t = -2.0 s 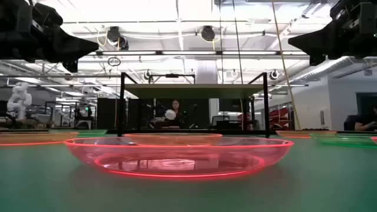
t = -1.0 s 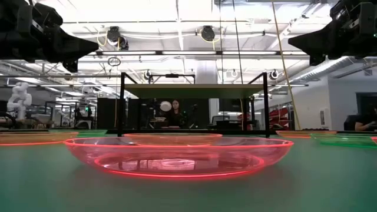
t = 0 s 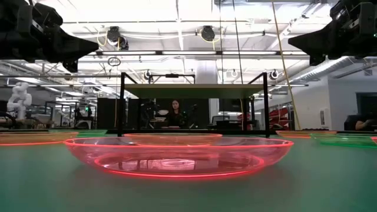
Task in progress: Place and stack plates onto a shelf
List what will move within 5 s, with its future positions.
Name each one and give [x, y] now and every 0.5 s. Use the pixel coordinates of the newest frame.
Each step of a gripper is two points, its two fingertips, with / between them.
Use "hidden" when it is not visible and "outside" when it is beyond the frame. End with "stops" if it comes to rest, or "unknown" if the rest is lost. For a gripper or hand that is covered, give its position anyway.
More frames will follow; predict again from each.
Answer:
robot's right gripper: [290, 48]/[290, 48] [290, 48]/[290, 48] [290, 48]/[290, 48] [290, 48]/[290, 48] [292, 24]/[291, 24] [280, 37]/[280, 37] [249, 56]/[249, 57] [241, 88]/[233, 86] [235, 127]/[225, 119] [226, 141]/[217, 132] [218, 145]/[211, 136]

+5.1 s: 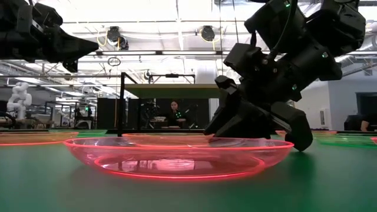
orange translucent plate: [171, 140] [198, 134] [202, 77] [221, 57] [225, 78] [226, 85] stops
robot's left gripper: [98, 47]/[98, 47] [98, 47]/[98, 47] [98, 47]/[98, 47] [98, 47]/[98, 47] [98, 47]/[98, 47] [98, 47]/[98, 47] [98, 47]/[98, 47] [98, 47]/[98, 47] [98, 47]/[98, 47] [98, 47]/[98, 47] [98, 36]/[98, 36]
robot's right gripper: [218, 144]/[213, 138] [211, 124]/[211, 124] [209, 26]/[209, 26] [219, 49]/[219, 49] [218, 66]/[218, 66] [214, 77]/[214, 77] [212, 44]/[214, 43] [245, 38]/[245, 40] [256, 21]/[255, 23] stops

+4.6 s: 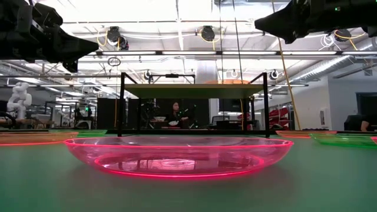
pink translucent plate: [178, 155] [178, 155] [178, 155] [178, 155] [178, 155] [178, 155] [178, 155] [185, 156] [193, 157] [193, 157] [180, 139]
robot's left gripper: [98, 47]/[98, 47] [97, 28]/[97, 27] [117, 11]/[117, 11] [128, 85]/[128, 85] [128, 114]/[122, 110] [149, 107]/[148, 99] [142, 116]/[143, 109] [121, 142]/[122, 135] [126, 143]/[127, 135] [133, 126]/[134, 115] [129, 135]/[129, 126]
robot's right gripper: [256, 22]/[256, 24] [256, 22]/[256, 24] [256, 20]/[255, 23] [256, 21]/[256, 24] [256, 20]/[256, 23] [256, 20]/[256, 23] [256, 18]/[255, 21] [256, 12]/[256, 16] [257, 9]/[256, 13] stops

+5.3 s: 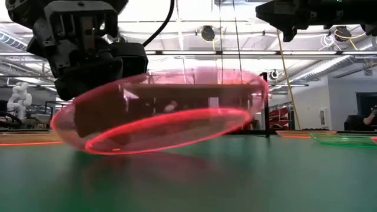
pink translucent plate: [160, 111] [172, 153] [172, 153] [172, 153] [172, 153] [172, 154] [171, 130] [164, 70] [177, 18] [207, 10] [219, 28]
robot's left gripper: [127, 139]/[127, 131] [135, 120]/[135, 110] [122, 137]/[123, 130] [123, 136]/[125, 129] [123, 135]/[125, 127] [125, 146]/[126, 139] [125, 145]/[126, 139] [132, 135]/[132, 134] [175, 42]/[175, 41] [198, 29]/[198, 28] [204, 43]/[204, 42]
robot's right gripper: [257, 9]/[256, 13] [257, 9]/[256, 13] [257, 9]/[256, 14] [257, 9]/[256, 14] [257, 9]/[256, 14] [257, 10]/[256, 14] [257, 10]/[256, 14] [257, 10]/[256, 14] outside outside outside

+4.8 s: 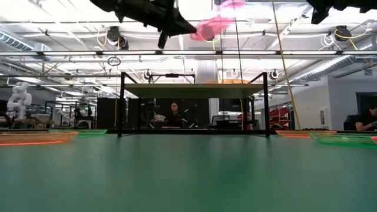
pink translucent plate: [218, 21] [221, 39] [224, 58] [225, 67] [223, 69] [227, 84] stops
robot's left gripper: [196, 32]/[196, 31] [208, 62]/[208, 62] [209, 65]/[209, 65] [204, 70]/[204, 70] [204, 68]/[204, 68] [206, 66]/[208, 64] [198, 8]/[198, 5] [168, 19]/[167, 15] [164, 27]/[163, 23] [164, 29]/[163, 25] [164, 31]/[164, 28]
robot's right gripper: outside outside outside outside outside outside outside outside [285, 1]/[285, 5] [275, 51]/[277, 51] [298, 105]/[299, 104]

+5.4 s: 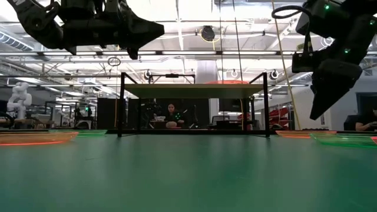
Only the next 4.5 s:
green translucent plate: [349, 140] [346, 140] [341, 139] [339, 139] [339, 139] [339, 139] [339, 139] [333, 137] [268, 88] [230, 46]
robot's right gripper: [312, 113]/[311, 113] [330, 133]/[329, 134] [316, 127]/[316, 127] [307, 101]/[305, 105] [347, 124]/[342, 125] [333, 124]/[329, 124] [342, 130]/[339, 128] [346, 136]/[346, 136] [278, 74]/[278, 74] [222, 32]/[222, 32]

